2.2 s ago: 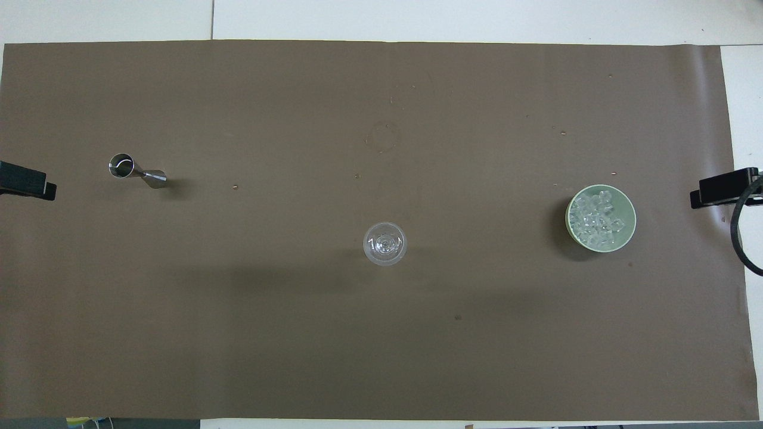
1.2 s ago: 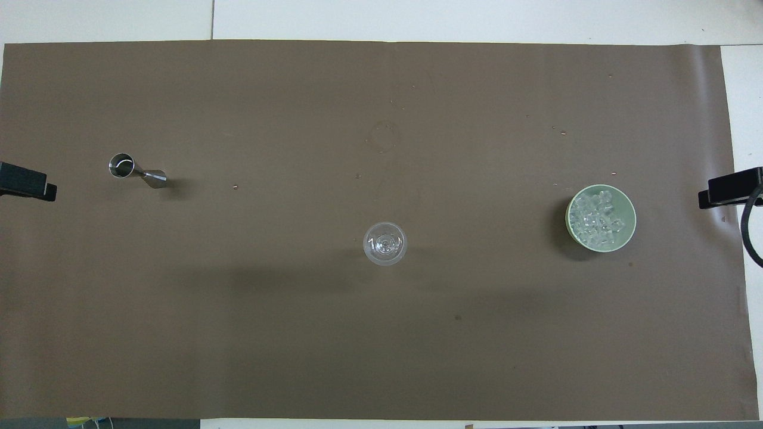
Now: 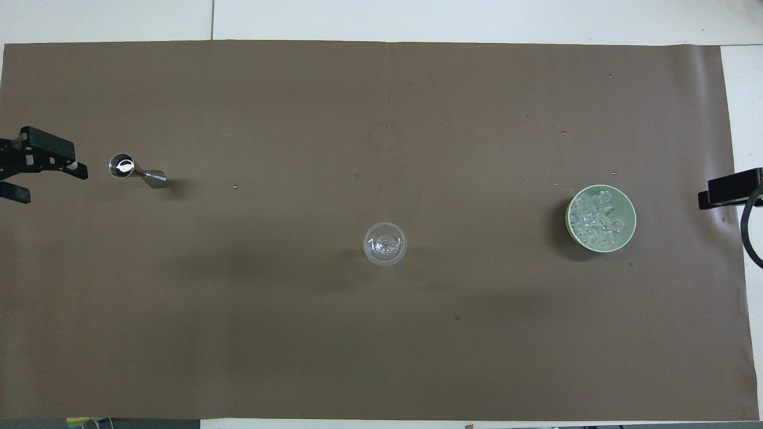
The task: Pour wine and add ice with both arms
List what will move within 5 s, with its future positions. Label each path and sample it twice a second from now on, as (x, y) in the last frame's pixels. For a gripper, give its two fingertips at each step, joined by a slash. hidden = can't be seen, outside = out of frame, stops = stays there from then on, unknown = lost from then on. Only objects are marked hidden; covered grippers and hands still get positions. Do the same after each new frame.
robot's left gripper: (82, 174)/(27, 196) (85, 148)/(50, 191) (96, 136)/(75, 179) (101, 147)/(86, 187) (106, 180)/(103, 220) (108, 162)/(115, 201) (124, 161)/(135, 198) (137, 155)/(149, 190) (138, 156)/(149, 188) (146, 166)/(149, 175) (143, 159)/(145, 169)

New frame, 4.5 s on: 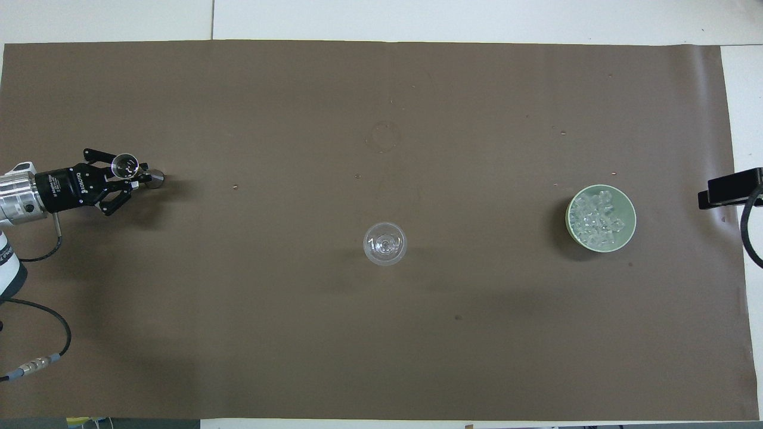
steel jigger: (136, 170) (151, 168) (172, 169) (248, 202) (319, 225) (342, 226) (350, 228) (357, 236) (359, 238) (362, 238) (366, 238)
robot's left gripper: (146, 167)/(149, 175) (142, 159)/(145, 169) (185, 165)/(185, 177) (255, 198)/(252, 212) (325, 225)/(322, 237) (338, 222)/(336, 234) (341, 224)/(340, 236) (343, 228)/(341, 239) (341, 226)/(339, 238) stops
robot's right gripper: outside/(707, 201) outside/(706, 201) outside/(706, 201) outside/(706, 201) outside/(706, 201) outside/(703, 201) outside/(702, 201) outside/(700, 201) (760, 202)/(691, 202) (742, 203)/(676, 203) (736, 201)/(671, 202)

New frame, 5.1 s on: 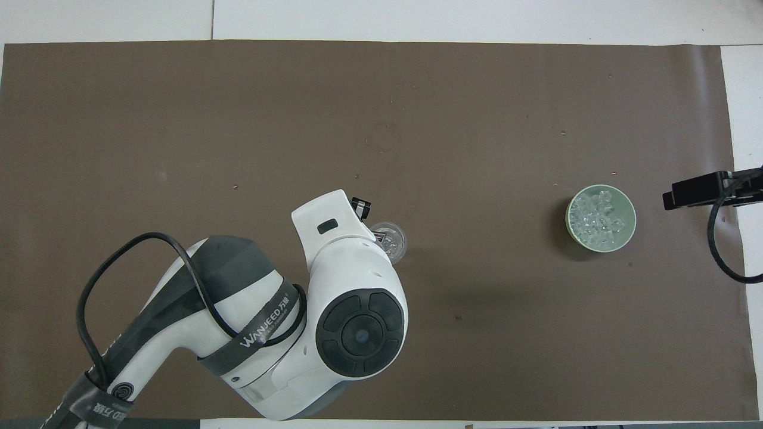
steel jigger: (367, 238) (366, 235) (348, 225) (324, 205) (242, 170) (182, 171) (153, 171) (142, 168) (140, 172) stops
robot's left gripper: (345, 223)/(341, 234) (346, 218)/(342, 229) (335, 216)/(333, 228) (310, 196)/(308, 208) (237, 165)/(237, 177) (191, 164)/(192, 175) (166, 167)/(168, 177) (153, 164)/(156, 173) (151, 169)/(154, 178) (142, 160)/(152, 193) (122, 171)/(126, 213)
robot's right gripper: (734, 197)/(670, 201) (704, 185)/(644, 192) (679, 175)/(626, 192) (642, 187)/(599, 199) (628, 208)/(592, 213) (615, 208)/(585, 212) (610, 212)/(582, 215) (607, 215)/(582, 218) (605, 217)/(580, 219) (600, 217)/(583, 219) (597, 217)/(585, 219)

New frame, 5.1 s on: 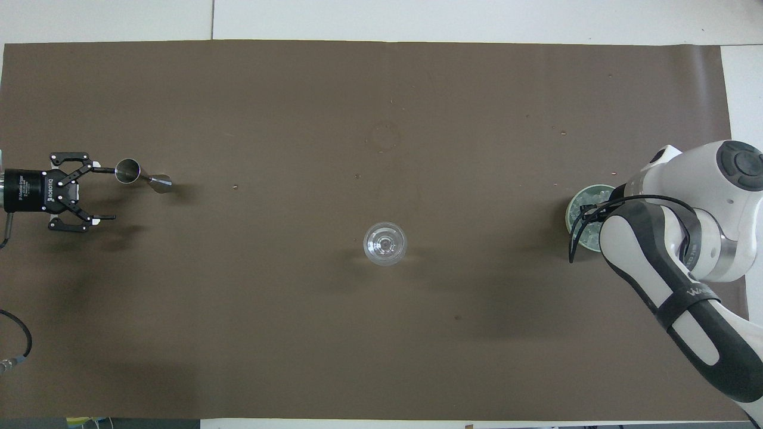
robot's left gripper: (113, 172)/(113, 215) (87, 150)/(75, 194) (54, 134)/(30, 179) (47, 150)/(2, 179) (65, 165)/(7, 179) (93, 185)/(35, 194) (91, 193)/(33, 200) (84, 194)/(23, 197) (86, 192)/(25, 195) (79, 189)/(17, 192) (80, 192)/(17, 195)
robot's right gripper: (597, 217)/(585, 218) (605, 210)/(592, 212) (557, 204)/(540, 204) (425, 239)/(407, 237) (386, 238)/(370, 237) (393, 243)/(378, 241) (397, 244)/(377, 243) (418, 228)/(386, 224) (563, 176)/(499, 176) (697, 178)/(629, 180) (750, 187)/(682, 191)

